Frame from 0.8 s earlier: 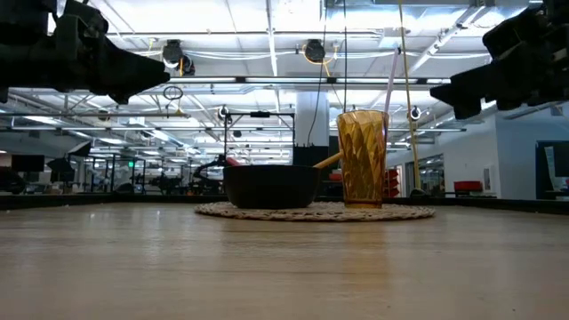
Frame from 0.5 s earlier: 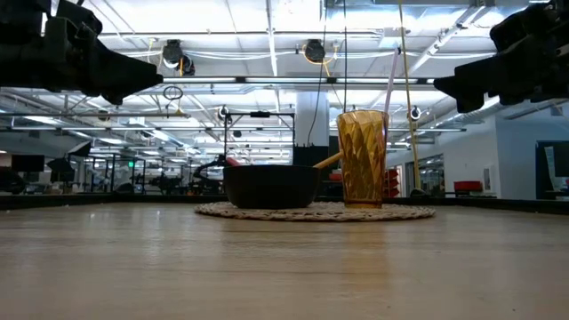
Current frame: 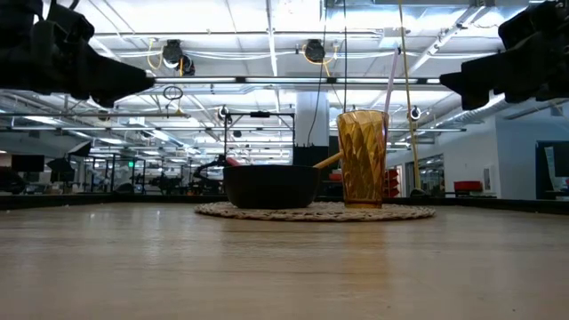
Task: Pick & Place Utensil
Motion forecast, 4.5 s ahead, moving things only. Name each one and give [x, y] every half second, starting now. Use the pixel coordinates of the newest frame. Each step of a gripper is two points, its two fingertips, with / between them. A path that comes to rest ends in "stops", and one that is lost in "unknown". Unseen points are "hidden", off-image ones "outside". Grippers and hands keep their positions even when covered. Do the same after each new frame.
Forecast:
robot's left gripper: [154, 82]/[147, 74] [143, 86]/[132, 78] [139, 84]/[127, 74] [140, 79]/[127, 68] stops

